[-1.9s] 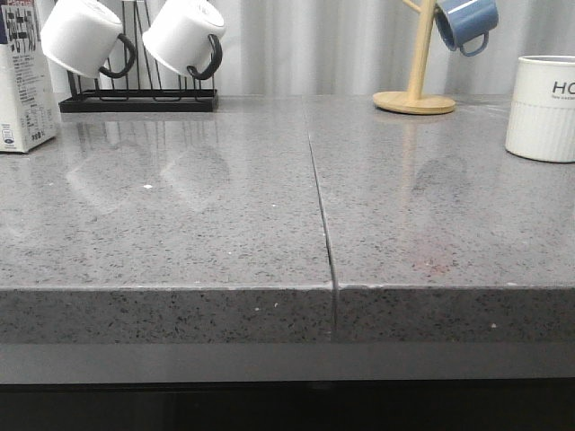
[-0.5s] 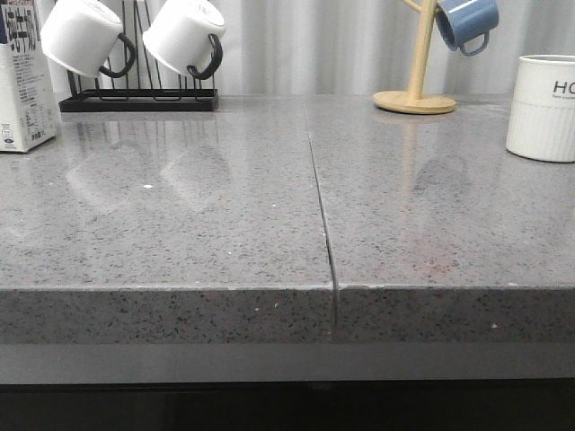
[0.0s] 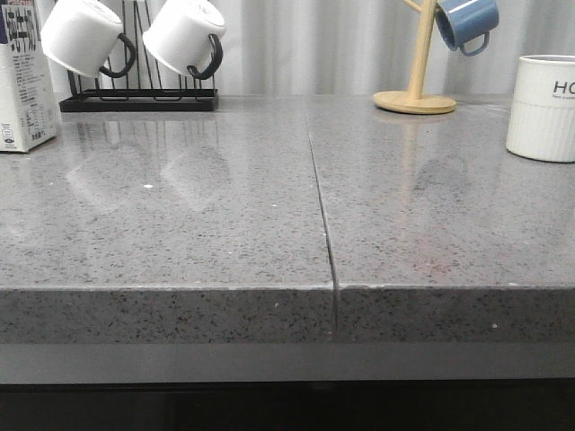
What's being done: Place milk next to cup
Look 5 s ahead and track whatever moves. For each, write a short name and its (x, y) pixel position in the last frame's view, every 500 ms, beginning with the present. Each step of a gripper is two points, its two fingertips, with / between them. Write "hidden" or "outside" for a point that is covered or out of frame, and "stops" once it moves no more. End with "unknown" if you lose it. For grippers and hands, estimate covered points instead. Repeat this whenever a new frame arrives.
white HOME mug: (557, 109) (557, 109) (557, 109) (557, 109) (556, 108) (532, 94) (425, 64) (342, 103) (337, 117) stops
robot's right gripper: outside outside outside outside outside outside (456, 61)/(460, 61) (379, 107)/(382, 106) (376, 113)/(380, 113) (373, 121)/(388, 120) (424, 99)/(442, 98)

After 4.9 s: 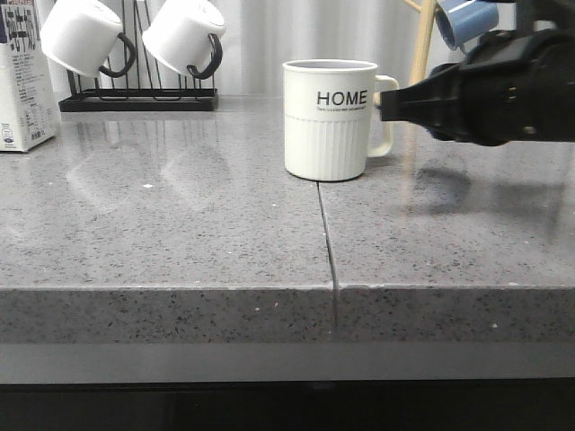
robot's left gripper: outside outside outside outside outside outside outside outside outside outside/(31, 35) outside/(25, 33)
robot's right gripper: (407, 107)/(423, 106) (526, 34)/(526, 34) outside outside stops

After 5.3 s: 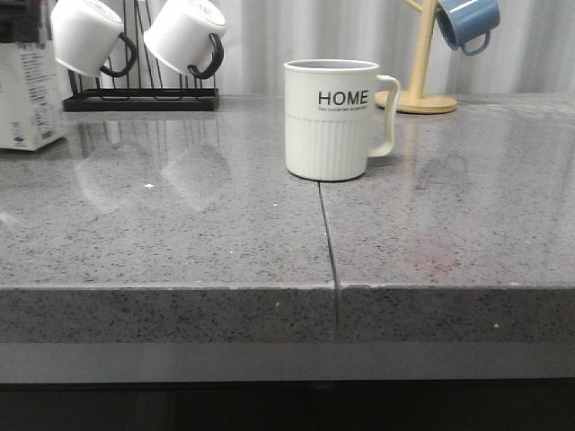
blue and white milk carton: (19, 66) (156, 36) (237, 75) (240, 76) stops
robot's left gripper: (1, 28)/(44, 30) outside (239, 23)/(281, 20) (231, 35)/(293, 30) (187, 12)/(251, 6) outside outside stops

